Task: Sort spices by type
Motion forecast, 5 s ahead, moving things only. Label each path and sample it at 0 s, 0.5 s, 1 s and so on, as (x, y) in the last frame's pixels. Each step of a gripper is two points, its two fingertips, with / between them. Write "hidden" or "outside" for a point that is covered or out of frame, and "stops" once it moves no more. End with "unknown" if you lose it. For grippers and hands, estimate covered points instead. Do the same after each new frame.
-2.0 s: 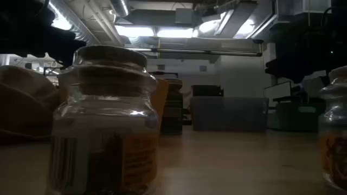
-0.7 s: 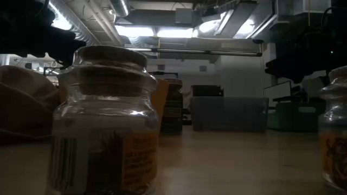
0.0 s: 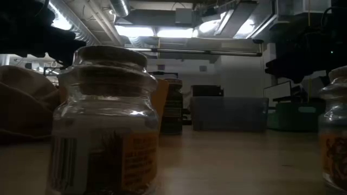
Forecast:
robot's right gripper: (266, 67)/(265, 72) (266, 67)/(265, 72) (271, 42)/(265, 49) (269, 40)/(264, 49) (275, 16)/(268, 33) (278, 5)/(273, 31) (286, 32)/(303, 54) (344, 31)/outside outside outside outside

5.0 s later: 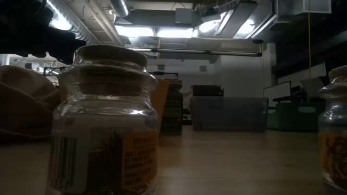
red-lidded spice container: hidden hidden hidden hidden hidden hidden (281, 112) (255, 58) (262, 60) (265, 73) (275, 99)
robot's right gripper: outside outside outside outside outside outside (259, 98)/(275, 104) (241, 53)/(253, 58) (250, 58)/(260, 58) (257, 68)/(267, 66) (269, 96)/(280, 93)

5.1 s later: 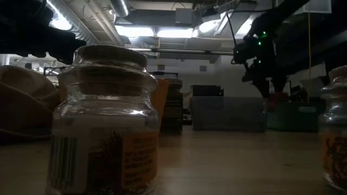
red-lidded spice container: (277, 105) (274, 112) (274, 115) stops
robot's left gripper: (84, 45)/(75, 39) (84, 45)/(75, 39) (84, 45)/(75, 39) (84, 45)/(75, 39) (87, 44)/(79, 39) (95, 47)/(95, 42) (109, 66)/(112, 65) (111, 84)/(118, 83) (115, 94)/(120, 95) (116, 96)/(122, 98) (120, 91)/(125, 94)
robot's right gripper: (268, 100)/(279, 98) (265, 105)/(278, 104) (267, 105)/(279, 103) (265, 92)/(277, 90) (238, 81)/(247, 82) (216, 73)/(224, 76) (207, 68)/(215, 72) stops

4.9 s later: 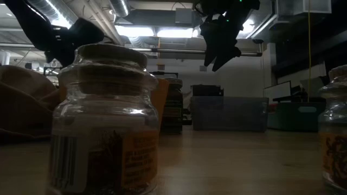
robot's left gripper: (120, 92)/(124, 95) (121, 89)/(126, 91) (121, 95)/(126, 97) (125, 98)/(130, 101) (126, 98)/(129, 100) (127, 79)/(131, 80) (124, 55)/(123, 50) (111, 49)/(102, 39) (116, 73)/(108, 69) (119, 90)/(110, 89) (121, 90)/(115, 89)

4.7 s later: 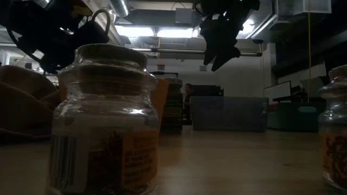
dark-labelled spice jar: (171, 107) (171, 107) (171, 107) (171, 107) (171, 107) (171, 107) (171, 100) (171, 94) hidden hidden hidden
robot's left gripper: (121, 90)/(114, 89) (121, 90)/(115, 89) (123, 91)/(117, 91) (122, 88)/(114, 87) (122, 75)/(113, 70) (122, 61)/(114, 54) stops
robot's right gripper: (205, 65)/(213, 71) (199, 55)/(204, 63) (185, 41)/(188, 52) (179, 60)/(182, 65) (167, 75)/(171, 77) (166, 86)/(170, 86) (164, 95)/(168, 95) (166, 73)/(170, 75) (157, 40)/(160, 51) (146, 66)/(149, 75) (145, 76)/(149, 84)

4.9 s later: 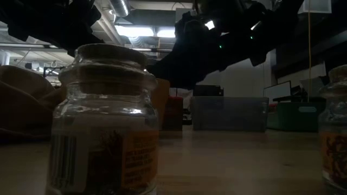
robot's left gripper: (122, 61)/(115, 54) (122, 61)/(115, 54) (122, 61)/(115, 54) (127, 59)/(127, 52) (130, 73)/(138, 63) (137, 87)/(148, 79) (132, 101)/(144, 95) (136, 102)/(139, 101) (129, 72)/(129, 72) (125, 77)/(129, 75) (129, 98)/(135, 97)
robot's right gripper: (145, 75)/(148, 83) (145, 76)/(149, 84) (144, 74)/(150, 85) (145, 75)/(149, 83) (130, 51)/(137, 63) (131, 60)/(138, 69) (131, 58)/(137, 66) (131, 58)/(137, 66) (131, 58)/(137, 67) (133, 61)/(139, 69) (133, 61)/(139, 69)

